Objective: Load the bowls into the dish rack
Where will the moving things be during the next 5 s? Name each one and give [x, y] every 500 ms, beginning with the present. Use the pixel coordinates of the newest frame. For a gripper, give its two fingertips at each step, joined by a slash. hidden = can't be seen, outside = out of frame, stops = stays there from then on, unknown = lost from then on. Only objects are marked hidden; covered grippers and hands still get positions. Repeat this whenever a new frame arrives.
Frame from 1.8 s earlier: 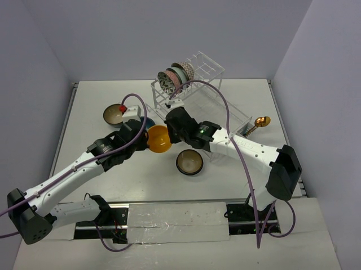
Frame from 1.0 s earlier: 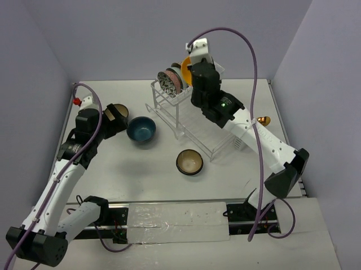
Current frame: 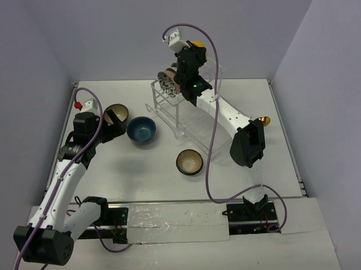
yellow bowl: [195, 53] [194, 62] [192, 64] [191, 66] [190, 68] hidden [189, 69] stops
robot's left gripper: [108, 132]/[125, 125] [108, 132]/[125, 125] [108, 132]/[125, 125] [108, 132]/[125, 125] [108, 132]/[125, 125] [108, 133]/[125, 125] [116, 133]/[133, 127] [154, 150]/[171, 147] [172, 154]/[183, 154] [176, 158]/[182, 159] [178, 159]/[179, 159]
robot's right gripper: [204, 48]/[205, 47] [202, 57]/[203, 56] [199, 60]/[201, 58] [195, 63]/[199, 61] [192, 66]/[198, 62] [191, 66]/[203, 60] [197, 85]/[217, 78] [211, 113]/[234, 111] [214, 120]/[235, 120] stops

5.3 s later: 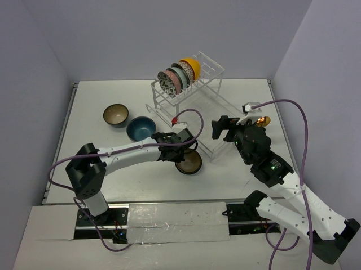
dark bowl with tan interior: [188, 161] [179, 151] [174, 142] [173, 139] [173, 138] [174, 139] [181, 128] [200, 86] [209, 46] [202, 49] [201, 55]
robot's left gripper: [176, 157]/[177, 157] [167, 147]/[167, 147] [162, 139]/[162, 139] [160, 136]/[160, 136] [159, 137]/[160, 137] [159, 137]/[159, 137] [150, 134]/[170, 133] [121, 121]/[139, 115] [110, 131]/[130, 125] stops
robot's right gripper: [213, 121]/[234, 121] [204, 126]/[222, 123] [182, 138]/[196, 132] [180, 141]/[188, 137] [181, 138]/[187, 135] [183, 135]/[185, 135] [193, 132]/[194, 131] [222, 78]/[224, 78] [219, 39]/[221, 38] [213, 43]/[214, 43] [208, 51]/[209, 50]

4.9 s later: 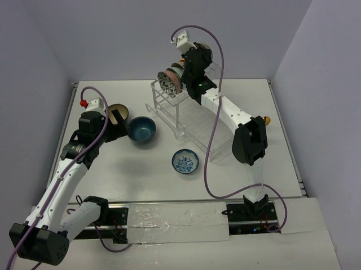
dark bowl with tan interior: [201, 54] [200, 57] [200, 58] [202, 58] [202, 59] [202, 59] [202, 59] [201, 59] [201, 60] [199, 61] [197, 62]
robot's right gripper: [209, 49]/[210, 49] [207, 53]/[208, 53] [204, 54]/[207, 52] [198, 55]/[201, 53] [204, 47]/[211, 45] [211, 44]/[226, 43] [203, 57]/[215, 57] [203, 57]/[213, 57] [205, 57]/[211, 56] [204, 60]/[210, 57] [204, 60]/[208, 58]

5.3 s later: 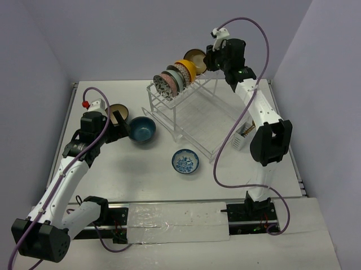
robot's left gripper: [111, 133]/[129, 127] [111, 133]/[129, 127] [111, 133]/[129, 127] [111, 133]/[129, 127] [111, 133]/[129, 127] [111, 133]/[129, 127] [111, 133]/[129, 127] [111, 133]/[129, 127] [111, 133]/[129, 127] [113, 134]/[131, 128] [142, 145]/[159, 142]
robot's right gripper: [203, 59]/[207, 58] [197, 60]/[200, 58] [199, 61]/[201, 60] [194, 61]/[201, 57] [191, 63]/[199, 59] [189, 64]/[196, 60] [195, 51]/[202, 49] [199, 58]/[205, 57] [200, 62]/[206, 61] [202, 63]/[213, 61] [216, 91]/[237, 92]

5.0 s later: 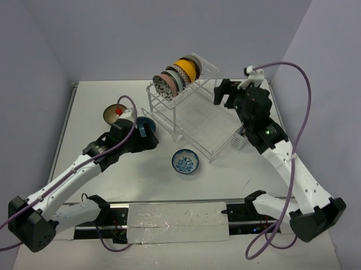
blue floral bowl: [185, 161] [185, 161] [185, 161] [180, 155] [170, 143] [167, 143] [166, 142] [166, 141] [174, 137] [197, 102] [212, 54]
robot's left gripper: [140, 144]/[157, 141] [162, 162]/[177, 161] [168, 164]/[175, 163] [170, 161]/[170, 161] [158, 143]/[158, 143] [154, 141]/[154, 141] [154, 140]/[154, 140] [154, 140]/[154, 140] [148, 135]/[162, 135] [126, 125]/[145, 119] [107, 127]/[126, 120]
robot's right gripper: [216, 88]/[236, 89] [222, 114]/[241, 117] [222, 116]/[241, 119] [213, 120]/[230, 120] [181, 137]/[193, 129] [176, 139]/[186, 133] [176, 137]/[182, 133] [177, 135]/[179, 134] [183, 134]/[183, 133] [211, 103]/[212, 102] [231, 43]/[232, 42]

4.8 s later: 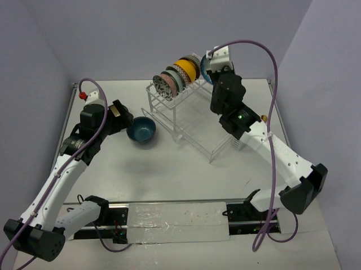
blue floral bowl: [213, 69] [210, 39] [202, 50] [199, 57] [198, 59] [196, 63] hidden [195, 64] stops
robot's left gripper: [114, 123]/[132, 116] [106, 130]/[124, 123] [106, 131]/[125, 124] [107, 131]/[125, 124] [106, 132]/[124, 125] [106, 131]/[124, 124] [106, 131]/[124, 124] [106, 131]/[124, 124] [108, 134]/[126, 126] [106, 138]/[120, 126] [101, 128]/[111, 116]
robot's right gripper: [229, 67]/[230, 67] [220, 35]/[220, 35] [211, 44]/[212, 44] [209, 51]/[210, 51] [208, 53]/[208, 52] [205, 55]/[207, 54] [202, 57]/[204, 56] [202, 55]/[207, 52] [211, 68]/[233, 63] [219, 98]/[241, 99] [220, 104]/[240, 105]

